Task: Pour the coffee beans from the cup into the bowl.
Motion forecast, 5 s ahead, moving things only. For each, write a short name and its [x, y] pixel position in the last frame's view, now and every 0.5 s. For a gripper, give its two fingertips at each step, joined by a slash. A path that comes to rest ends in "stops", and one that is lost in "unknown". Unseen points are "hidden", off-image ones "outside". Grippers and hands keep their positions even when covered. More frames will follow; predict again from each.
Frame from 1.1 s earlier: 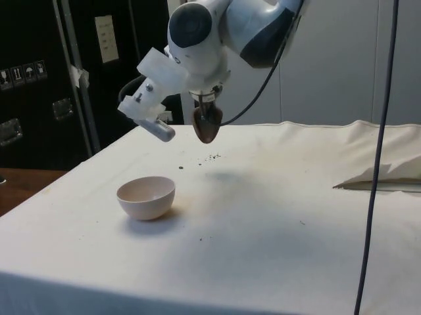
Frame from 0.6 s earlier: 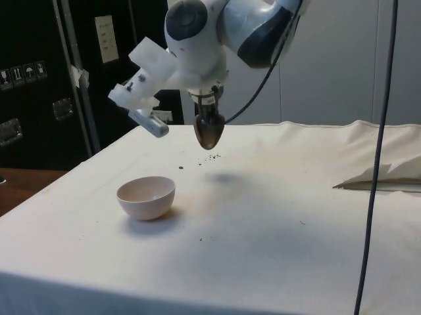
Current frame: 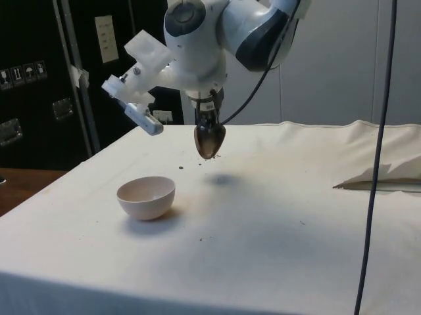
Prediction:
small brown cup: [210, 140] [211, 146] [212, 150] [213, 154] [214, 157] [214, 160] [215, 162] [216, 165] [219, 169] stops
robot gripper: [210, 132]/[212, 127] [212, 136]/[214, 131] [215, 141]/[217, 136] [217, 145]/[219, 141] [219, 149]/[221, 145] [220, 153]/[223, 148] [222, 155]/[225, 151] [223, 158]/[227, 154] [220, 161]/[229, 152] [216, 161]/[232, 147] [211, 151]/[232, 134]

